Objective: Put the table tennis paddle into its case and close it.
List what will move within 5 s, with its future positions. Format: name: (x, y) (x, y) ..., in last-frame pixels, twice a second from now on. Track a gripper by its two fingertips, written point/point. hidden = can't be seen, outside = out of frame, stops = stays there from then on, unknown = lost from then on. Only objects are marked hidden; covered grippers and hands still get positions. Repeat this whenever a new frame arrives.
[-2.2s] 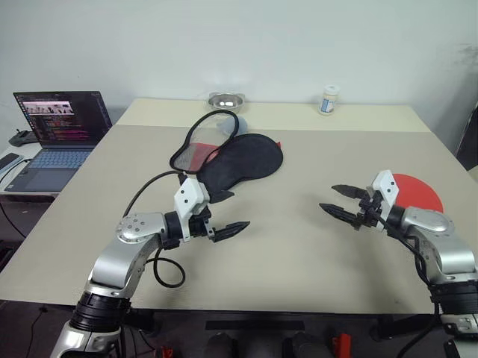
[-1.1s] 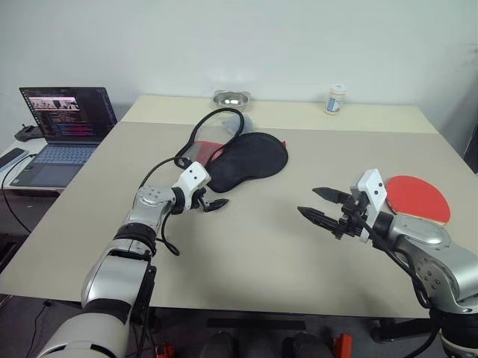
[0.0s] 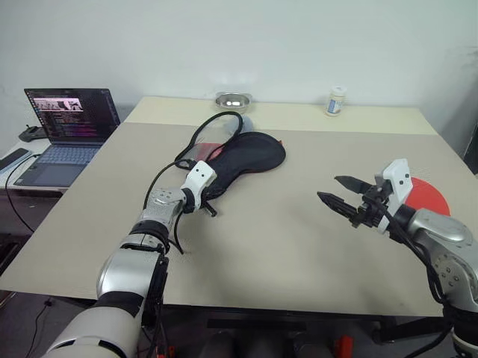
red and black paddle case: (229, 155) (254, 169) (269, 177) (268, 177) (268, 176) (269, 178) (275, 182) (285, 186) stops
blue-grey plush zipper charm: (239, 127) (250, 134) (254, 139) (253, 139) (252, 139) (251, 141) (252, 145) (255, 149) stops
left gripper: (224, 189)/(222, 186) (263, 211)/(261, 207) (275, 221)/(273, 215) (247, 213)/(239, 195) (232, 208)/(219, 182) (238, 201)/(226, 176) (243, 201)/(231, 176) (246, 206)/(234, 181) (248, 208)/(236, 182) (261, 207)/(252, 178) (272, 206)/(267, 174)
right gripper: (317, 192)/(334, 177) (330, 200)/(346, 183) (332, 206)/(348, 190) (305, 212)/(323, 197) (290, 215)/(307, 205) (291, 217)/(299, 211) (304, 217)/(306, 214) (327, 214)/(329, 211) (340, 205)/(349, 197) (370, 204)/(388, 186) (395, 212)/(415, 190)

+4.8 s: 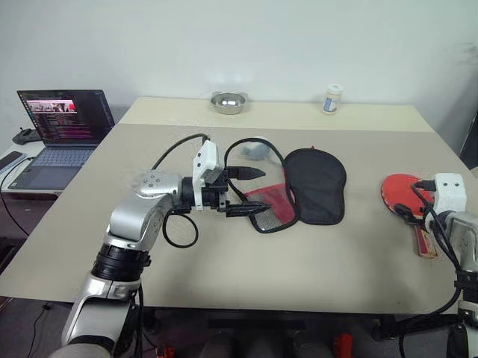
red and black paddle case: (286, 186) (284, 186) (284, 186) (282, 185) (286, 185) (283, 185) (283, 185) (284, 185) (291, 185) (306, 184) (317, 182)
red table tennis paddle: (415, 206) (412, 204) (412, 204) (396, 182) (314, 163) (312, 171) (310, 175) (312, 177) stops
left gripper: (272, 206)/(266, 174) (273, 207)/(267, 175) (270, 207)/(265, 175) (243, 208)/(235, 181) (238, 207)/(228, 181) (240, 204)/(231, 177) (239, 205)/(230, 179) (233, 205)/(222, 181) (241, 192)/(230, 175) (284, 163)/(278, 153) (316, 148)/(314, 145)
right gripper: (394, 207)/(413, 184) (397, 219)/(418, 198) (408, 223)/(422, 216) (397, 200)/(410, 194) (317, 189)/(331, 184) (314, 195)/(327, 190) (312, 199)/(325, 193) (308, 193)/(326, 183) (310, 185)/(332, 166) (325, 189)/(345, 167) (341, 192)/(359, 169)

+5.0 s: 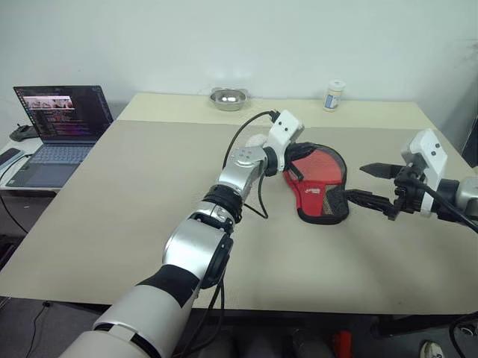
red and black paddle case: (317, 182) (314, 182) (316, 183) (307, 182) (275, 207) (257, 231) (260, 239) (262, 245) stops
red table tennis paddle: (315, 176) (313, 176) (314, 177) (305, 177) (273, 200) (254, 221) (257, 228) (260, 233) stops
blue-grey plush zipper charm: (258, 146) (255, 146) (257, 148) (249, 150) (228, 165) (207, 181) (204, 187) (202, 192) (199, 192) (201, 192) (207, 192)
left gripper: (316, 148)/(314, 145) (266, 169)/(264, 166) (249, 166)/(248, 163) (242, 167)/(241, 164) (237, 204)/(236, 201) (232, 234)/(232, 230) (232, 236)/(232, 232) (232, 237)/(232, 233) (226, 220)/(225, 216) (205, 190)/(185, 171) (209, 192)/(196, 179)
right gripper: (341, 192)/(359, 169) (334, 186)/(358, 170) (329, 192)/(347, 175) (317, 194)/(319, 190) (283, 220)/(284, 217) (265, 244)/(267, 240) (271, 254)/(272, 249) (287, 266)/(301, 257) (253, 225)/(268, 198) (240, 230)/(255, 208) (241, 233)/(256, 210)

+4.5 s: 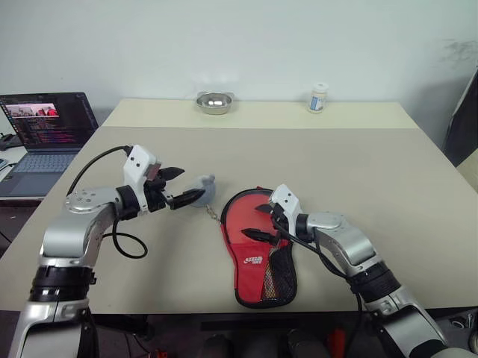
blue-grey plush zipper charm: (201, 192) (207, 192) (212, 192) (224, 183) (260, 166) (302, 168) (312, 178) (306, 178) stops
left gripper: (205, 190)/(185, 171) (209, 192)/(196, 179) (213, 194)/(206, 186) (224, 185)/(221, 181) (261, 167)/(258, 163) (302, 169)/(299, 165) (308, 171)/(303, 163) (296, 153)/(282, 135) (283, 185)/(271, 162) (282, 213)/(272, 188) (282, 229)/(274, 204)
right gripper: (240, 230)/(255, 208) (241, 233)/(256, 210) (242, 235)/(256, 212) (244, 236)/(259, 213) (245, 239)/(260, 214) (245, 240)/(260, 215) (245, 241)/(261, 217) (248, 243)/(265, 220) (261, 229)/(278, 207) (278, 200)/(293, 181) (294, 186)/(304, 172)

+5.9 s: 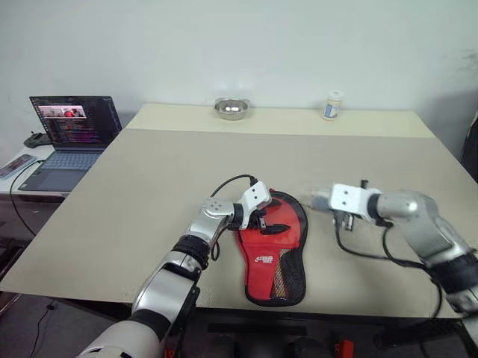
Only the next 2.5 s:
red and black paddle case: (273, 246) (281, 252) (289, 260) stops
red table tennis paddle: (271, 235) (280, 241) (288, 249) stops
blue-grey plush zipper charm: (324, 200) (345, 258) (356, 291) (341, 301) (355, 345) (320, 355)
left gripper: (291, 227)/(282, 203) (299, 233)/(291, 208) (303, 236)/(295, 210) (299, 235)/(290, 210) stops
right gripper: (321, 204)/(323, 198) (345, 265)/(346, 258) (356, 298)/(358, 291) (341, 307)/(343, 300) (356, 348)/(357, 340) (363, 333)/(353, 302)

